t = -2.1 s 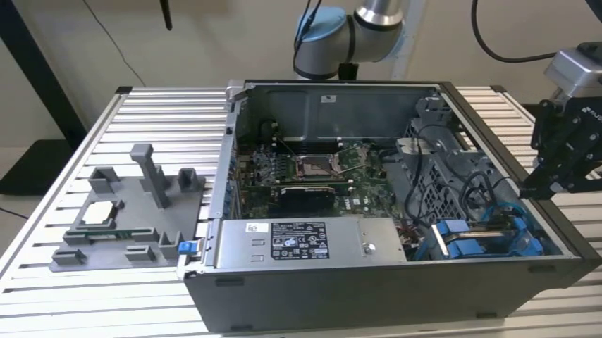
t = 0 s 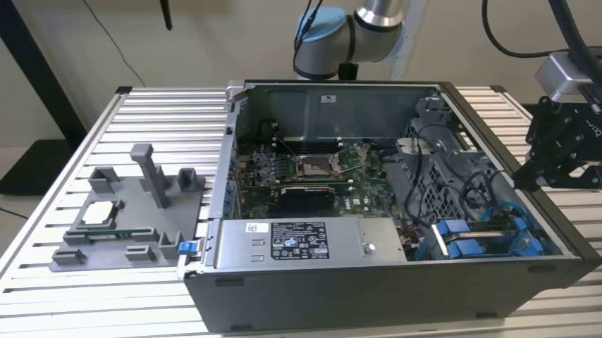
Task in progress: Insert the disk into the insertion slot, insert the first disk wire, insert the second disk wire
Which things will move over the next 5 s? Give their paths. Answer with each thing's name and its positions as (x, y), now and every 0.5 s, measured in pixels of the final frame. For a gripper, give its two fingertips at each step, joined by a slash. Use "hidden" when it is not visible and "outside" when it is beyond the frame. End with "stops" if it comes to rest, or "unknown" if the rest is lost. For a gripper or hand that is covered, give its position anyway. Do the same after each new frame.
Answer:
black disk cable: (481, 187) (480, 187) (480, 187) (477, 185) (474, 184) (470, 183) (466, 182) (462, 183) (463, 185) stops
gripper: (518, 151)/(547, 206) (525, 182)/(525, 182) (525, 182)/(525, 182) (526, 179)/(526, 179) (518, 175)/(518, 175) (504, 173)/(504, 173) (491, 172)/(491, 172) (488, 177)/(488, 177) (490, 182)/(490, 182) (492, 186)/(492, 186) (488, 188)/(488, 188)

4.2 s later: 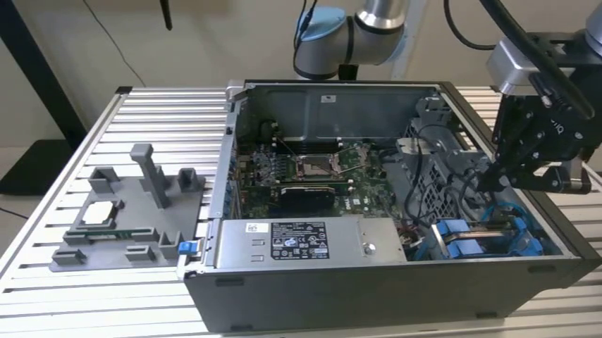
gripper: (491, 184)/(491, 184) (491, 187)/(491, 187) (486, 189)/(486, 189) (487, 193)/(487, 193) (489, 195)/(489, 195) (491, 196)/(491, 196) (496, 196)/(496, 196) (496, 197)/(496, 197) (493, 203)/(493, 203) (492, 208)/(492, 208) (494, 212)/(494, 212)

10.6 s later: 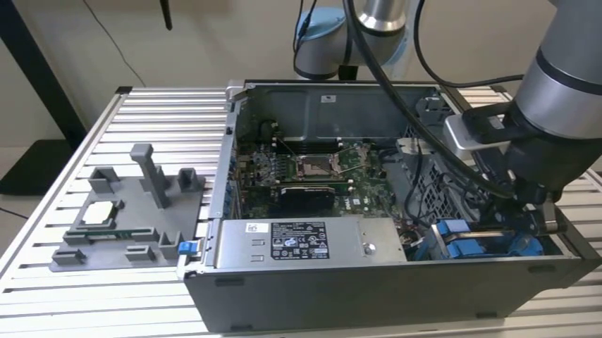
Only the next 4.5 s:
gripper: (492, 217)/(492, 217) (493, 216)/(493, 216) (493, 216)/(493, 216) (492, 218)/(492, 218) (491, 218)/(491, 218) (485, 178)/(516, 239) (490, 170)/(523, 232) (494, 165)/(528, 227) stops

